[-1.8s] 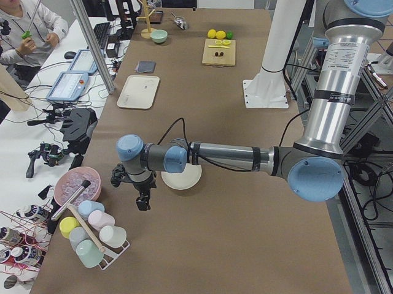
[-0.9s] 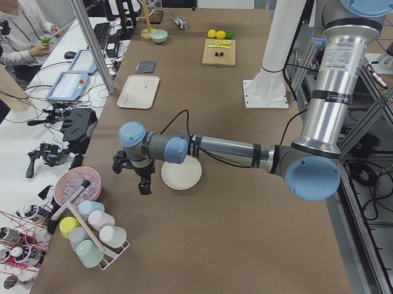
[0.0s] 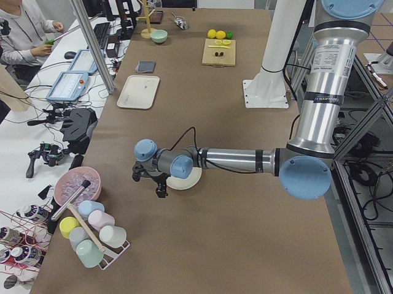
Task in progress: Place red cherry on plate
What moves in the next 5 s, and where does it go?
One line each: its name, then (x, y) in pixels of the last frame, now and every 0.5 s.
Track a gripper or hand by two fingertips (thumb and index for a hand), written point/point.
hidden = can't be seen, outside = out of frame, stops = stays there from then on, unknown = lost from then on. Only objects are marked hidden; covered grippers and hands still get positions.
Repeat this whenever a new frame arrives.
round cream plate: (181, 172) (181, 172) (181, 172) (181, 172) (181, 169) (181, 165) (176, 153) (172, 127) (172, 102) (179, 97) (187, 93)
hand on the left: (50, 45)/(52, 48) (48, 47)/(51, 50) (47, 49)/(50, 52) (47, 49)/(49, 52) (46, 50)/(49, 53) (46, 50)/(49, 54) (45, 52)/(48, 55) (43, 53)/(45, 57) stops
hand on the right: (58, 27)/(63, 31) (68, 24)/(72, 28) (75, 23)/(79, 26) stops
robot's left gripper: (166, 196)/(169, 178) (170, 198)/(173, 181) (176, 202)/(179, 185) (178, 198)/(180, 185) (179, 196)/(180, 186) (180, 188)/(180, 187) (176, 171)/(176, 170) (164, 137)/(163, 137) (180, 114)/(180, 113) (194, 103)/(193, 103) (197, 99)/(197, 98)
robot's right gripper: (194, 11)/(193, 6) (194, 11)/(193, 5) (194, 11)/(193, 6) (194, 12)/(193, 6) (194, 12)/(193, 6) (194, 12)/(193, 7) (194, 12)/(193, 7) (192, 13)/(191, 7) (190, 15)/(189, 10) (191, 17)/(190, 12) (191, 18)/(190, 13)

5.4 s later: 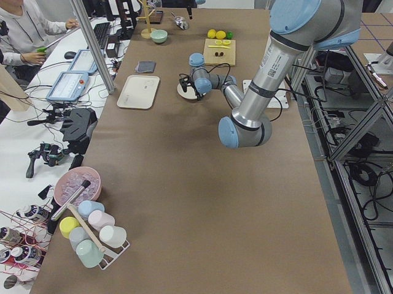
robot's left gripper: (198, 101)/(196, 97) (190, 108)/(185, 97) (171, 130)/(170, 116) (158, 163)/(161, 147) (156, 193)/(163, 176) (157, 198)/(164, 181) stops
robot's right gripper: (191, 19)/(190, 15) (191, 20)/(190, 15) (191, 20)/(190, 15) (191, 20)/(190, 16) (191, 21)/(190, 16) (189, 21)/(189, 16) (193, 28)/(195, 23) (204, 42)/(207, 36) (212, 51)/(214, 44) (215, 54)/(216, 47) (215, 55)/(215, 49)

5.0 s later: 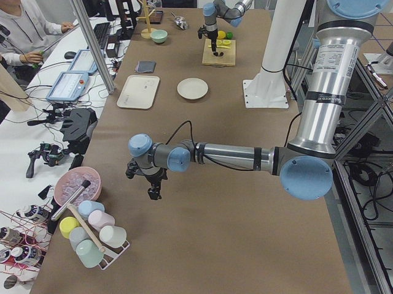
dark red cherry: (216, 54) (216, 54) (216, 54) (216, 54) (213, 54) (206, 53) (196, 61) (186, 72) (185, 81) (185, 87) (185, 87)
dark red cherry: (222, 54) (222, 54) (222, 54) (221, 54) (219, 55) (212, 55) (203, 63) (192, 75) (191, 83) (190, 89) (190, 89)
robot's right gripper: (215, 55)/(215, 49) (215, 56)/(216, 49) (216, 57)/(216, 51) (216, 56)/(216, 54) (214, 57)/(215, 55) (206, 56)/(207, 55) (195, 61)/(196, 59) (185, 74)/(186, 72) (183, 84)/(187, 80) (182, 74)/(188, 67) (183, 51)/(186, 44)

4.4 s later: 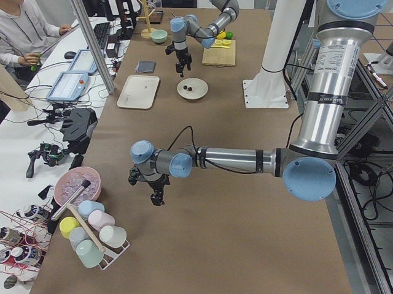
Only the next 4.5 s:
robot's left gripper: (162, 204)/(168, 186) (162, 203)/(167, 185) (161, 202)/(167, 184) (159, 201)/(165, 183) (158, 201)/(164, 183) (158, 201)/(164, 184) (156, 207)/(162, 188) (154, 212)/(159, 193) stops
robot's right gripper: (182, 78)/(188, 72) (182, 55)/(186, 48) (185, 37)/(186, 31) (189, 21)/(188, 15) (191, 17)/(190, 11) (191, 17)/(190, 11) (191, 16)/(189, 10) (190, 15)/(189, 9) (188, 12)/(187, 6) (188, 9)/(188, 3)

